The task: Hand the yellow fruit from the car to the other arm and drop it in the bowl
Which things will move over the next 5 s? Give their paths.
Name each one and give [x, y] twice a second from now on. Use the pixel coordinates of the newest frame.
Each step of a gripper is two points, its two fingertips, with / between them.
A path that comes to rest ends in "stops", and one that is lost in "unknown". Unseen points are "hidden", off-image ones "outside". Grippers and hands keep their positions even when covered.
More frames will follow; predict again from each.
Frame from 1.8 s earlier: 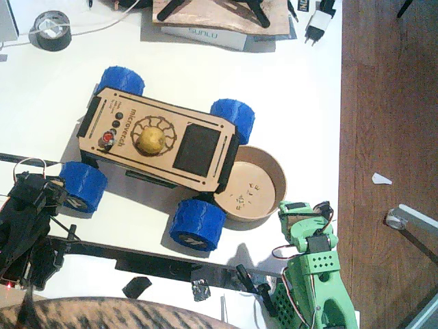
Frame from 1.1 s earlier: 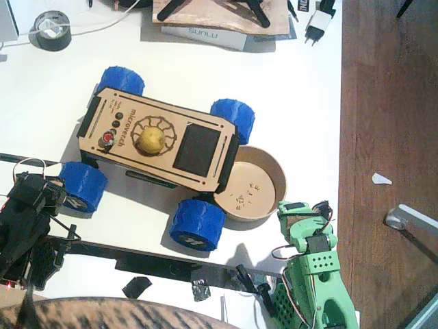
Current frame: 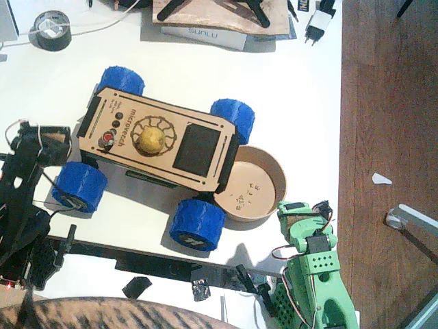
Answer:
left gripper: [62, 162]/[64, 157] [73, 154]/[75, 149] [93, 149]/[95, 144] [113, 145]/[117, 137] [121, 144]/[128, 129] [130, 146]/[142, 123] [136, 149]/[149, 125] [140, 151]/[153, 127] stops

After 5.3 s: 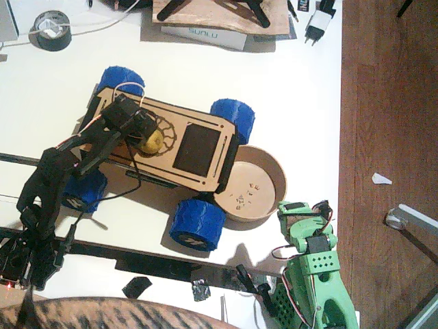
yellow fruit: [150, 140] [141, 143] [137, 138] [138, 150] stops
left gripper: [142, 150]/[151, 130] [135, 145]/[143, 130] [129, 139]/[135, 127] [129, 138]/[134, 129] [129, 139]/[136, 128] [127, 147]/[143, 129] [127, 157]/[146, 134] [128, 159]/[146, 136] [128, 161]/[146, 139] [129, 163]/[145, 141] [130, 163]/[143, 142]

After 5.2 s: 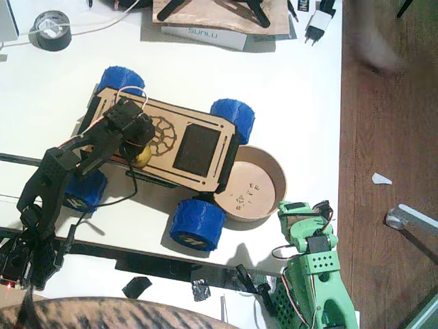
yellow fruit: [138, 154] [138, 154] [128, 128] [140, 148] [153, 168] [160, 192] [159, 212] stops
left gripper: [130, 163]/[142, 143] [130, 163]/[142, 143] [117, 137]/[129, 116] [131, 158]/[142, 135] [145, 179]/[156, 155] [153, 204]/[163, 179] [155, 225]/[162, 200] stops
right gripper: [283, 215]/[280, 208] [283, 215]/[280, 208] [280, 207]/[276, 201] [253, 206]/[250, 204] [226, 205]/[223, 207] [206, 207]/[197, 220] [196, 209]/[178, 234] [185, 205]/[165, 228] [173, 206]/[152, 226] [168, 201]/[148, 222] [162, 199]/[143, 219]

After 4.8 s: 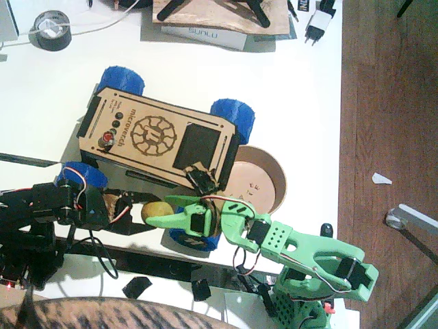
yellow fruit: [157, 214] [157, 214] [157, 214] [157, 213] [157, 213] [157, 212] [159, 208] [191, 177] [237, 151] [254, 161] [255, 166]
left gripper: [157, 227]/[162, 201] [157, 227]/[162, 201] [157, 227]/[162, 201] [157, 228]/[159, 193] [156, 228]/[156, 184] [155, 229]/[153, 176] [153, 226]/[150, 169] [119, 195]/[115, 151] [79, 175]/[81, 158] [59, 203]/[62, 194] [56, 209]/[59, 203]
right gripper: [164, 198]/[145, 220] [159, 199]/[140, 219] [160, 202]/[140, 219] [160, 202]/[142, 218] [161, 203]/[143, 216] [161, 204]/[144, 215] [162, 201]/[146, 211] [191, 173]/[178, 173] [239, 152]/[230, 142] [258, 166]/[253, 153] [259, 172]/[255, 157]

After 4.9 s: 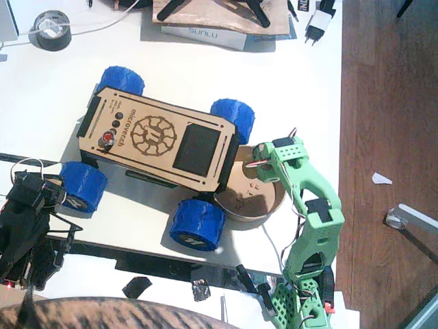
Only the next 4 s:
yellow fruit: [255, 166] [255, 165] [246, 174] [235, 184] [242, 189] stops
right gripper: [259, 172]/[255, 158] [259, 172]/[256, 156] [259, 172]/[256, 153] [259, 172]/[257, 149] [263, 173]/[260, 151] [274, 182]/[268, 164] [278, 191]/[272, 175] [280, 200]/[276, 186] [283, 209]/[279, 197]

